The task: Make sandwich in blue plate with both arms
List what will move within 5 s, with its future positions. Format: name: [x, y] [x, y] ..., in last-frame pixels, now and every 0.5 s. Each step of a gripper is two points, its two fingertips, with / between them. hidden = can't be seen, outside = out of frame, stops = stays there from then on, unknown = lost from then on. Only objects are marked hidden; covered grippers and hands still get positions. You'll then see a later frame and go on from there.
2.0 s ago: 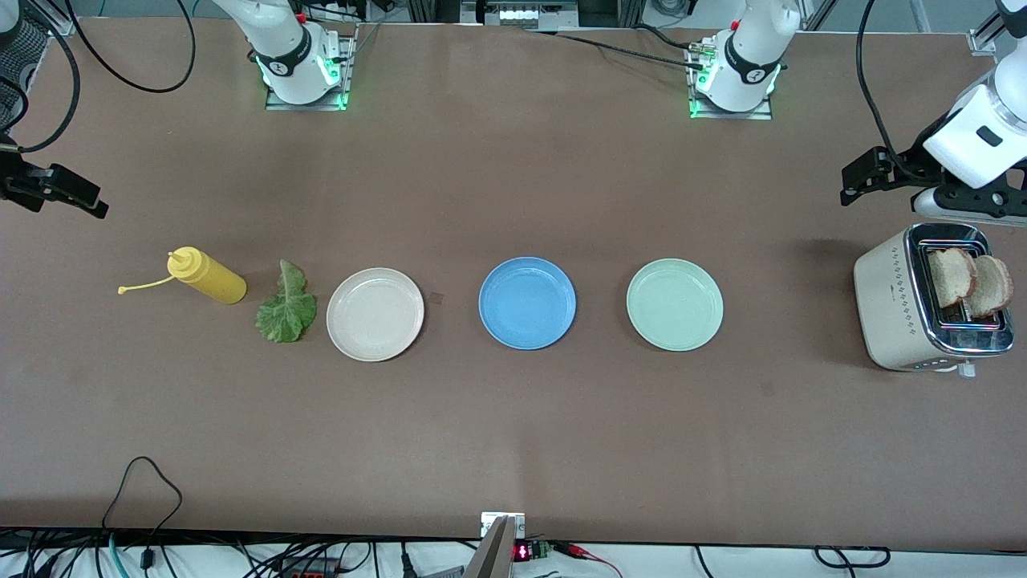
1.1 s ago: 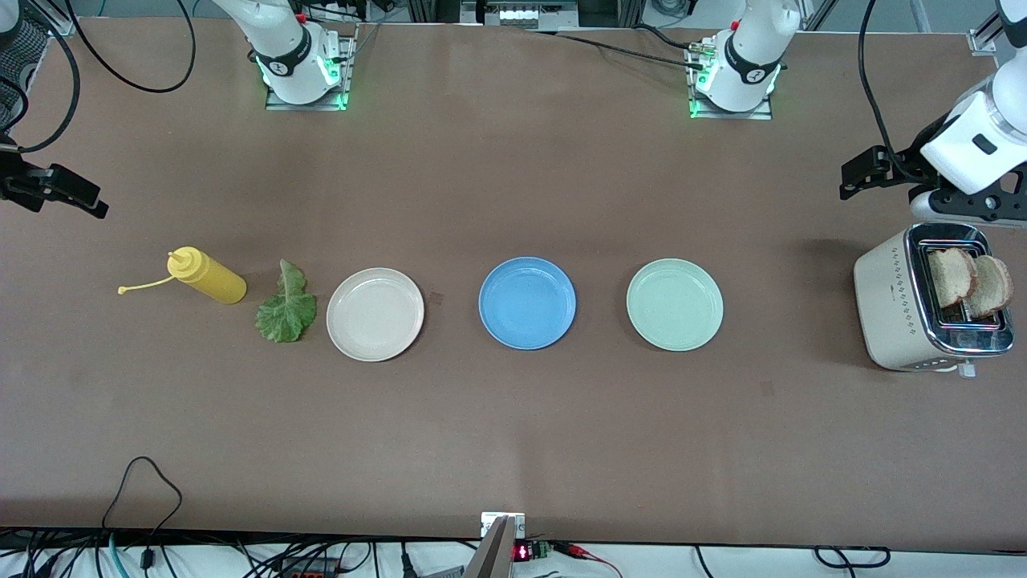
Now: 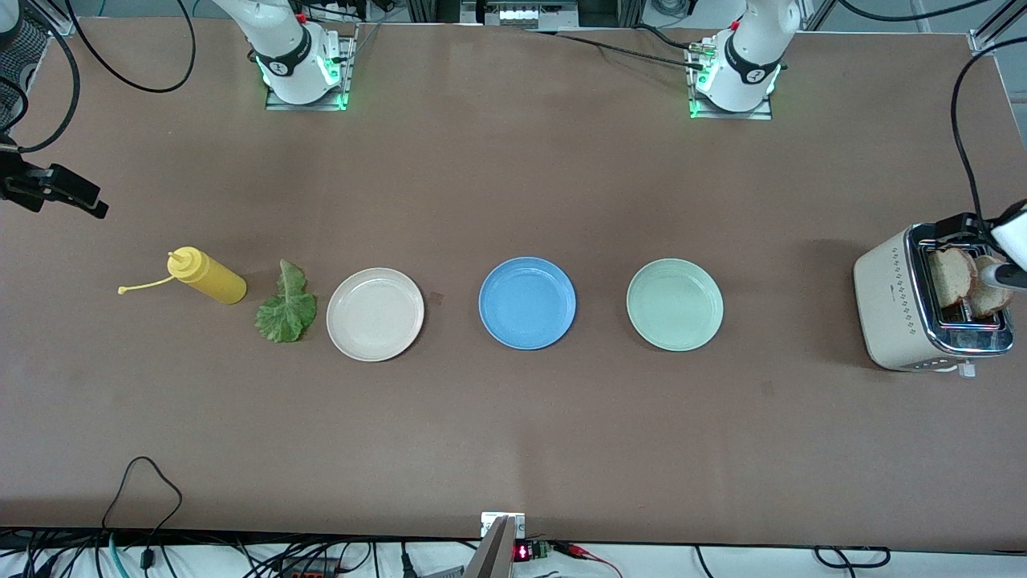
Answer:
bread slice: [952, 278] [952, 278] [952, 278] [949, 279] [945, 283] [895, 259] [804, 226] [669, 261] [550, 291] [527, 291] [527, 297]
robot's left gripper: [941, 244]/[1006, 254] [951, 276]/[1006, 290] [945, 281]/[979, 290] [953, 273]/[959, 274] [952, 275]/[956, 276] [917, 247]/[921, 248] [814, 222]/[817, 223] [667, 265]/[669, 266] [561, 291]/[563, 292] [534, 287]/[536, 288] [545, 285]/[559, 298]
robot's right gripper: [42, 207]/[102, 213] [42, 208]/[102, 214] [54, 219]/[112, 225] [56, 225]/[114, 231] [75, 231]/[132, 236] [80, 234]/[136, 239] [79, 234]/[136, 239] [64, 236]/[122, 241] [64, 236]/[122, 241] [67, 238]/[125, 243] [81, 242]/[136, 247]

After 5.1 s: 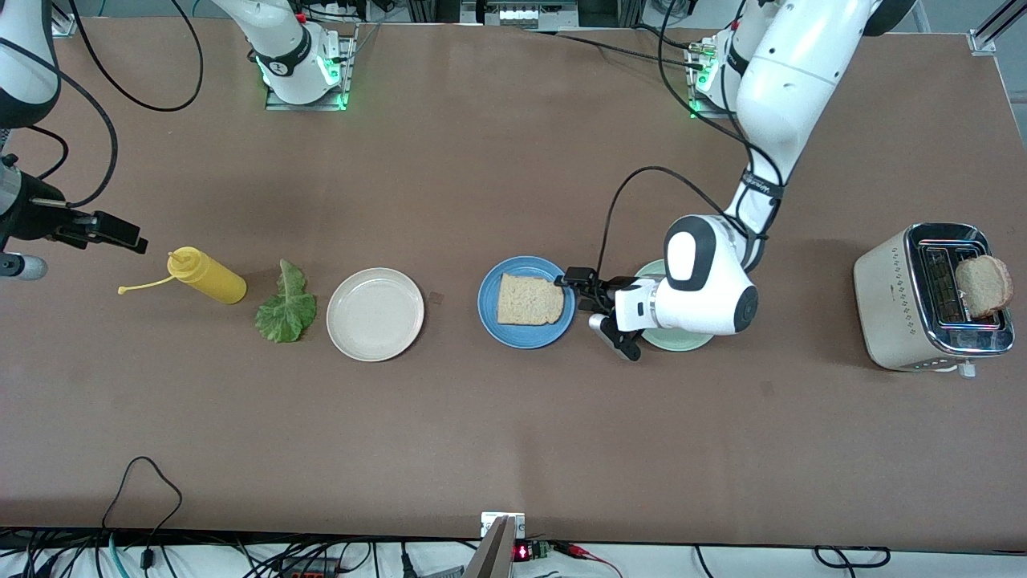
green lettuce leaf: [287, 305] [287, 305] [287, 305] [287, 305] [287, 305] [287, 305] [287, 305] [289, 304] [291, 303] [304, 302] [332, 303]
robot's left gripper: [555, 282]/[576, 302] [621, 274]/[654, 304] [746, 280]/[797, 313] [789, 258]/[860, 276] [813, 225]/[879, 237] [840, 162]/[906, 172] [843, 186]/[911, 197] stops
robot's right gripper: [86, 244]/[141, 248] [147, 262]/[201, 261] [203, 290]/[253, 286] [240, 314]/[285, 311] [257, 316]/[300, 313] [264, 314]/[301, 311] [269, 316]/[301, 313] [276, 318]/[298, 317] [280, 319]/[293, 318] [285, 320]/[288, 320] [265, 320]/[267, 320]

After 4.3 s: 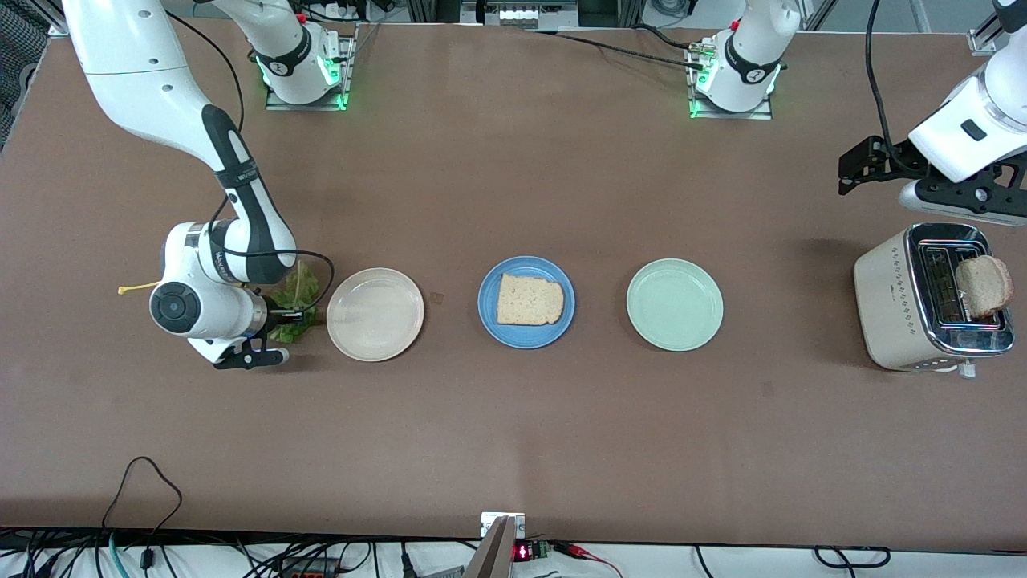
green lettuce leaf: [292, 302] [320, 302] [348, 303] [406, 304] [478, 305] [497, 306] [516, 306] [528, 307] stops
robot's right gripper: [284, 319]/[290, 319] [273, 323]/[275, 323] [305, 315]/[307, 314] [405, 316]/[408, 314] [477, 303]/[480, 300] [501, 285]/[502, 282] [513, 302]/[514, 299] [541, 300]/[541, 298] [537, 305]/[539, 300] [533, 311]/[548, 281] [441, 353]/[478, 315]

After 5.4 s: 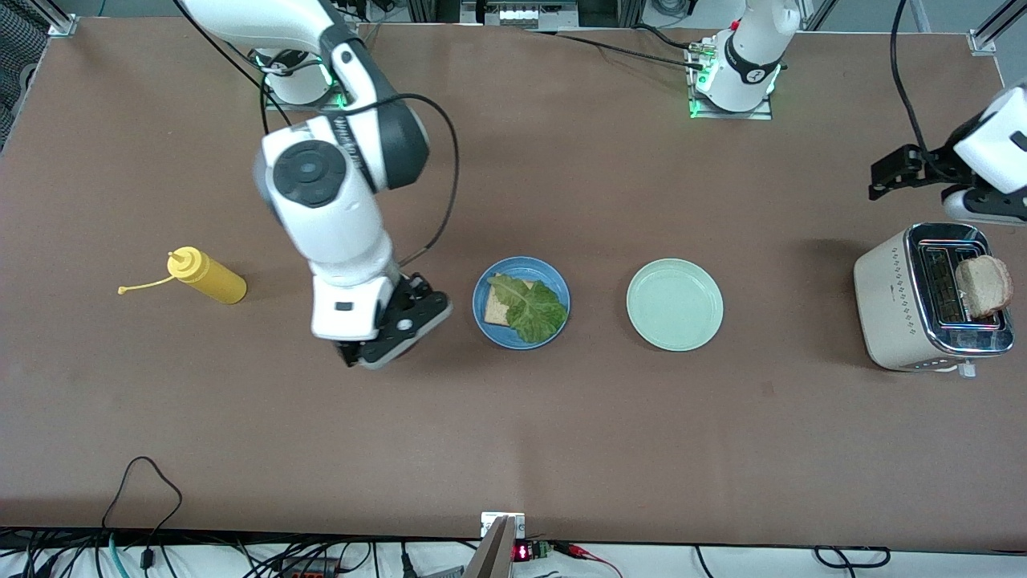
robot's left gripper: [873, 194]/[940, 200] [930, 215]/[996, 214] [973, 245]/outside [966, 247]/outside [946, 239]/[1011, 247] [944, 237]/[1009, 245] [938, 233]/[1003, 241] stops
robot's right gripper: [372, 363]/[420, 327] [234, 355]/[290, 326] [136, 343]/[182, 303] [116, 315]/[141, 266] [111, 273]/[124, 223] [113, 266]/[128, 222] [129, 276]/[147, 234] [158, 285]/[173, 242] [174, 288]/[187, 246] [186, 293]/[198, 251] [201, 292]/[211, 250]

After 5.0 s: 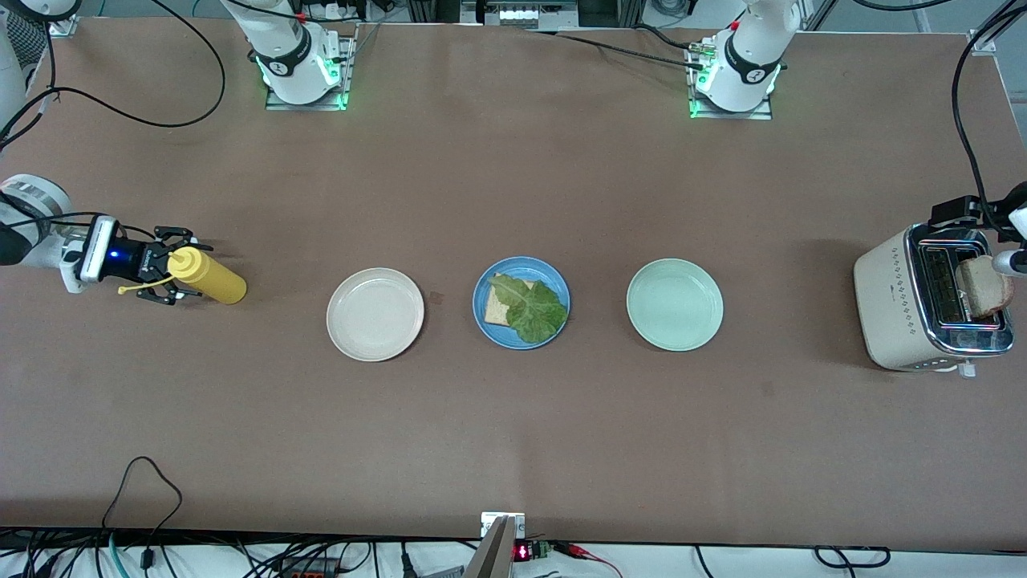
yellow mustard bottle: [207, 275] [207, 275] [207, 275] [185, 280] [176, 298] [200, 326] [263, 332] [332, 313] [369, 303] [390, 301] [411, 300]
robot's right gripper: [201, 292]/[211, 250] [208, 296]/[217, 254] [213, 292]/[221, 259] [206, 292]/[213, 269] [182, 305]/[189, 280] [203, 346]/[215, 322] [257, 348]/[268, 326] [334, 330]/[344, 310] [376, 321]/[385, 302] [389, 321]/[394, 303] [415, 319]/[418, 300]

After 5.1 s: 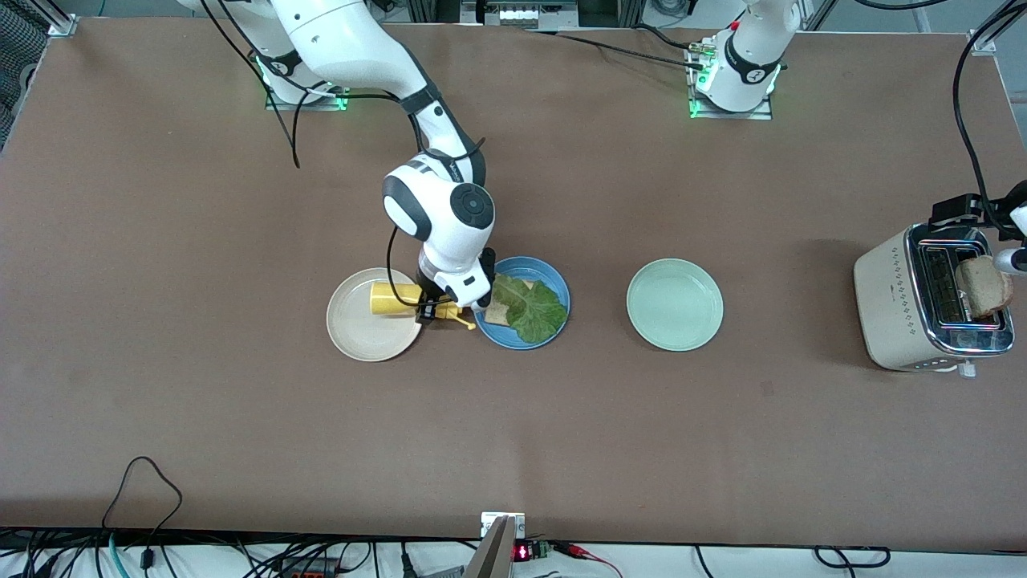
bread slice: [982, 286] [982, 286] [982, 286] [982, 286] [982, 286] [983, 282] [985, 275] [936, 251] [783, 229] [611, 259] [517, 276]
yellow mustard bottle: [417, 300] [409, 302] [318, 328] [229, 334] [179, 306] [160, 288] [165, 279] [184, 274] stops
robot's left gripper: [932, 226]/[998, 234] [932, 225]/[998, 234] [949, 229]/[1017, 236] [980, 261]/outside [988, 271]/outside [990, 272]/[1009, 275] [1000, 261]/[1005, 262] [973, 232]/[979, 234] [832, 202]/[835, 204] [622, 239]/[626, 241] [526, 261]/[529, 262]
robot's right gripper: [418, 317]/[422, 299] [413, 322]/[418, 303] [323, 346]/[335, 326] [228, 350]/[241, 329] [180, 326]/[191, 306] [160, 299]/[169, 279] [175, 289]/[184, 270] [193, 285]/[201, 267] [204, 286]/[211, 269] [194, 295]/[208, 261] [172, 294]/[188, 252]

